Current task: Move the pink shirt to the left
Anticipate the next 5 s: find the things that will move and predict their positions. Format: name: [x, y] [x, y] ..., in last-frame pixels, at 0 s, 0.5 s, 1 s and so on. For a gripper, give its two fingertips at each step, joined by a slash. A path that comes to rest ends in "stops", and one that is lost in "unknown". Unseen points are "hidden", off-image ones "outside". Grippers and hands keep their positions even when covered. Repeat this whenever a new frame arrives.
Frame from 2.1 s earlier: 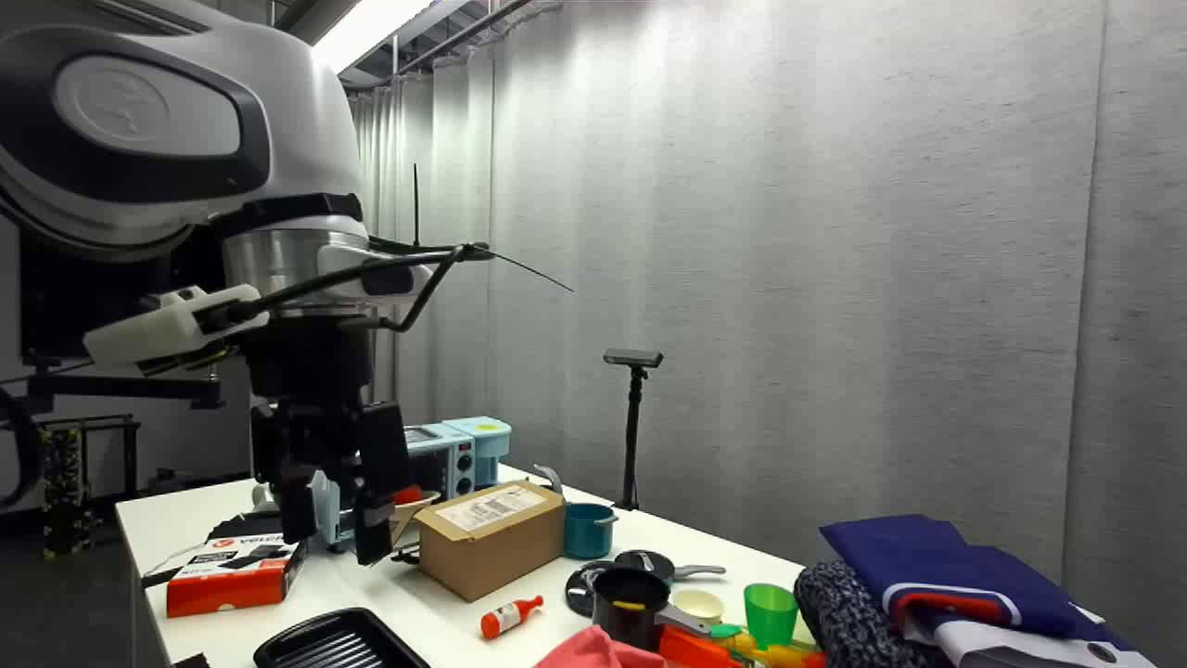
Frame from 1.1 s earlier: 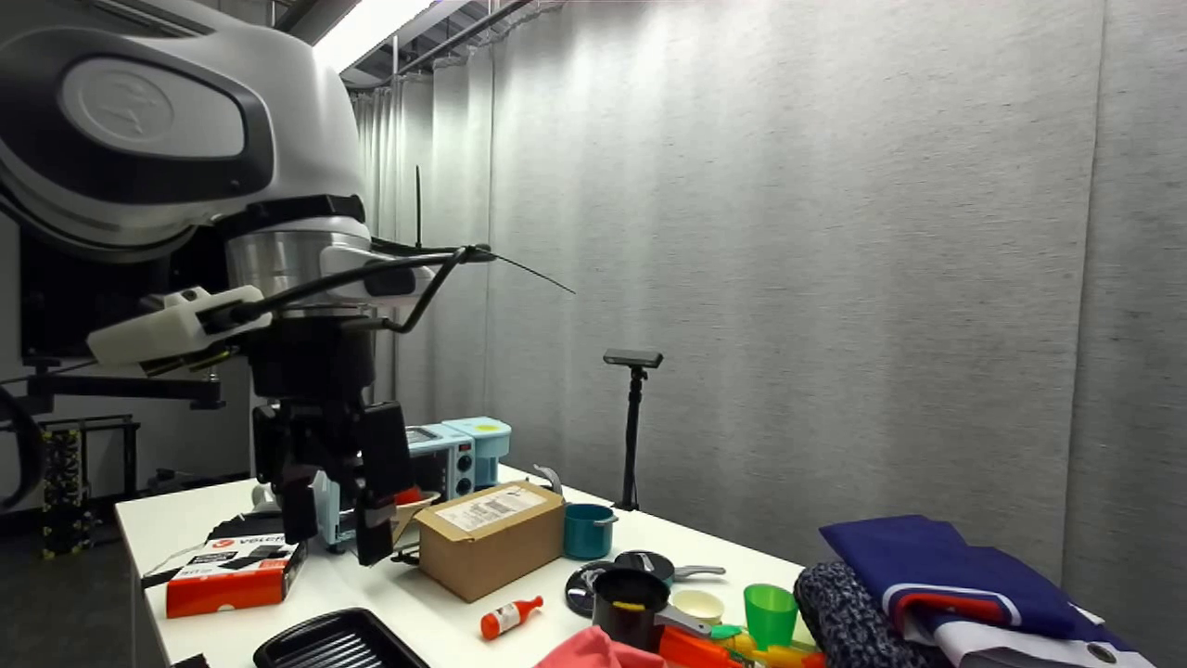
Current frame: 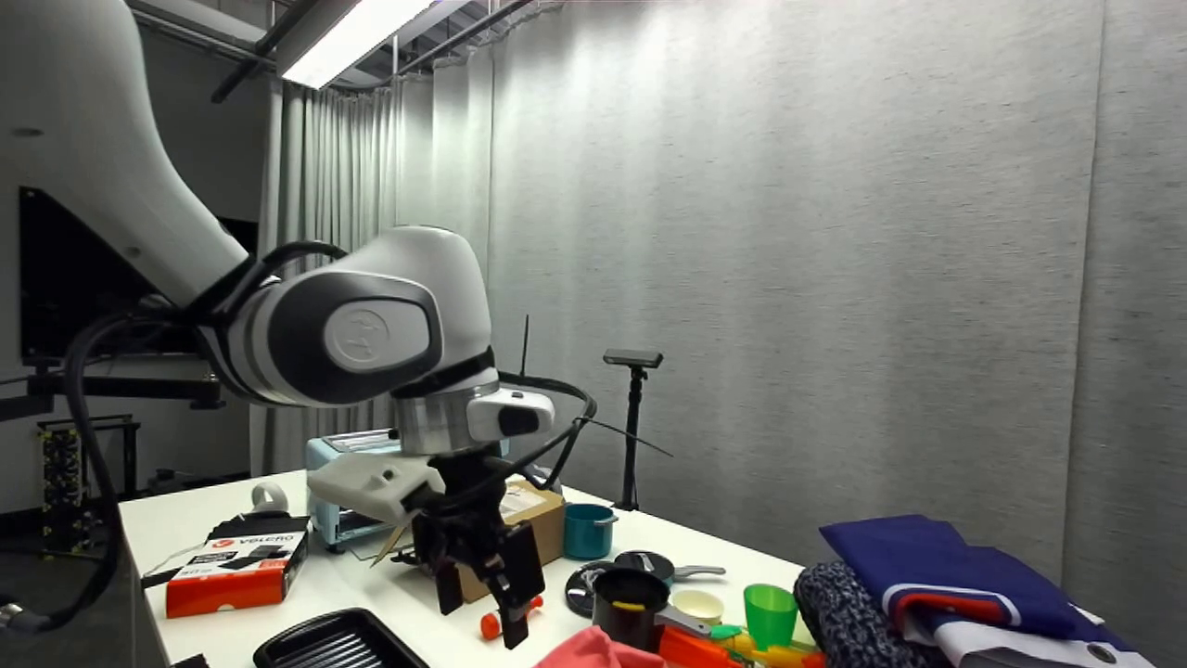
pink shirt: [599, 659] [599, 659] [599, 659] [599, 659] [599, 659] [595, 658] [573, 654] [555, 652] stops
gripper: [516, 637]/[456, 608] [528, 639]/[468, 610] outside/[459, 664] outside outside outside outside outside outside/[473, 645] [569, 652]/[521, 617] outside/[552, 662]

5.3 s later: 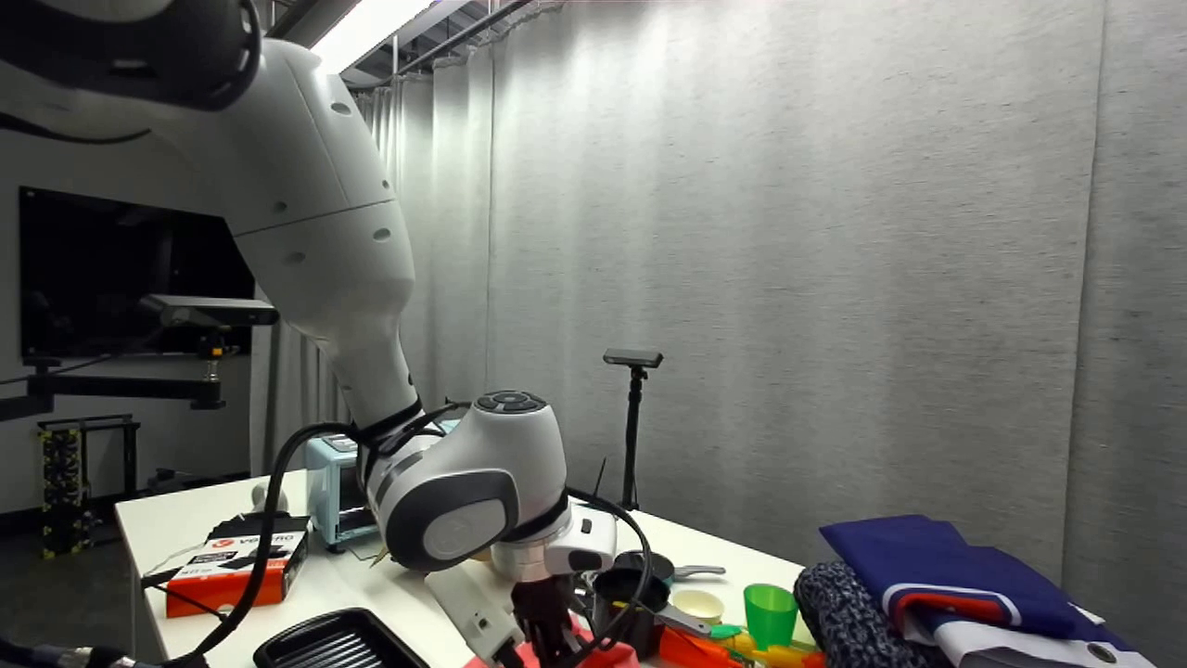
pink shirt: [556, 655] [555, 655] [552, 655] [551, 655] [556, 659] [562, 659] [566, 657] [554, 655] [531, 649] [524, 645] [523, 642]
gripper: outside outside [504, 634]/[504, 633] [506, 617]/[505, 616] outside outside outside outside outside [520, 666]/[520, 666] [533, 658]/[532, 658]

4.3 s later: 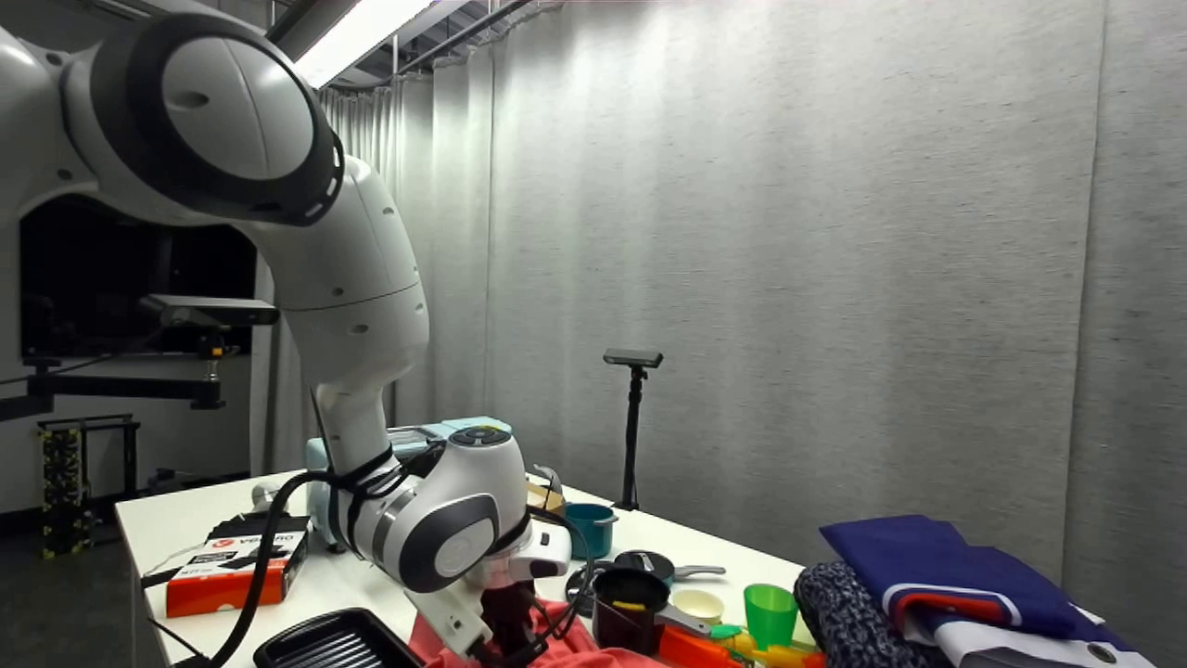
pink shirt: [525, 646] [523, 643] [527, 646] [533, 652] [538, 659] [542, 664] hidden [540, 663] [532, 658] [524, 651] [523, 648]
gripper: outside [529, 660]/[529, 660] [537, 665]/[537, 665] outside outside outside outside outside outside outside outside

